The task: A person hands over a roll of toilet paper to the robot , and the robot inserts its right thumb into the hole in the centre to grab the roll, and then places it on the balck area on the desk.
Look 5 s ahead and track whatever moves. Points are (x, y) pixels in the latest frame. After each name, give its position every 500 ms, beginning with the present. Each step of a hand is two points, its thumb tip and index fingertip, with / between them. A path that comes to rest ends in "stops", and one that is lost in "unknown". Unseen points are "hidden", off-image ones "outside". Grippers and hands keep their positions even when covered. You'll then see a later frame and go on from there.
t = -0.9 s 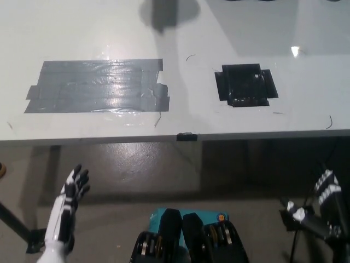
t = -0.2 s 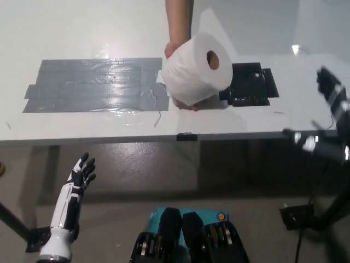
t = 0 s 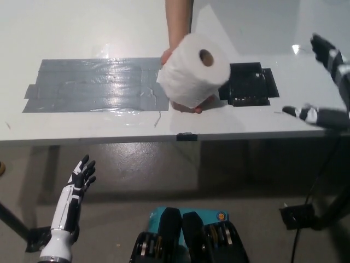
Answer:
white toilet paper roll: (195, 71) (192, 69) (195, 70) (195, 71) (196, 70) (199, 67) (204, 64) (204, 66) (200, 68) (192, 67) (195, 60)
left robot hand: (81, 174)/(87, 156) (89, 176)/(92, 159) (95, 179)/(98, 161) (102, 180)/(103, 162) (106, 181)/(105, 162) (107, 181)/(107, 161) (108, 180)/(108, 161) (111, 181)/(111, 161) (120, 183)/(119, 162) (125, 182)/(123, 161) (125, 178)/(123, 157)
right robot hand: (283, 109)/(314, 35) (265, 40)/(290, 0) (211, 36)/(225, 0) (205, 64)/(215, 9) (209, 57)/(219, 9) (211, 56)/(220, 11) (215, 60)/(213, 24) (214, 65)/(215, 32) (207, 68)/(218, 38) (197, 66)/(211, 39) (202, 60)/(214, 33)
human hand: (163, 62)/(175, 107) (162, 59)/(176, 106) (165, 56)/(177, 106) (166, 56)/(175, 106) (167, 56)/(177, 106) (168, 55)/(179, 105) (174, 54)/(180, 101) (174, 55)/(178, 100) (172, 55)/(176, 103) (168, 53)/(172, 103) (167, 47)/(173, 98)

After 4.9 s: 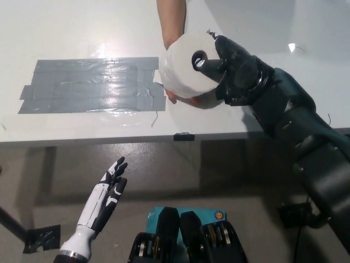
white toilet paper roll: (191, 65) (210, 40) (235, 18) (263, 19) (272, 43) (264, 62) (259, 67) stops
left robot hand: (125, 179)/(123, 157) (125, 175)/(123, 154) (125, 173)/(123, 152) (124, 174)/(122, 153) (123, 175)/(122, 154) (123, 175)/(121, 154) (123, 176)/(121, 154) (123, 173)/(122, 152) (125, 160)/(123, 139) (126, 153)/(124, 133) (126, 153)/(124, 133)
right robot hand: (196, 65)/(208, 33) (222, 40)/(235, 32) (253, 17)/(266, 21) (278, 17)/(296, 9) (283, 41)/(298, 18) (279, 54)/(283, 32) (267, 56)/(271, 29) (259, 48)/(270, 4) outside outside (244, 126)/(272, 59)
human hand: (168, 51)/(174, 102) (163, 31)/(172, 82) (160, 19)/(170, 70) outside outside outside outside outside outside outside outside

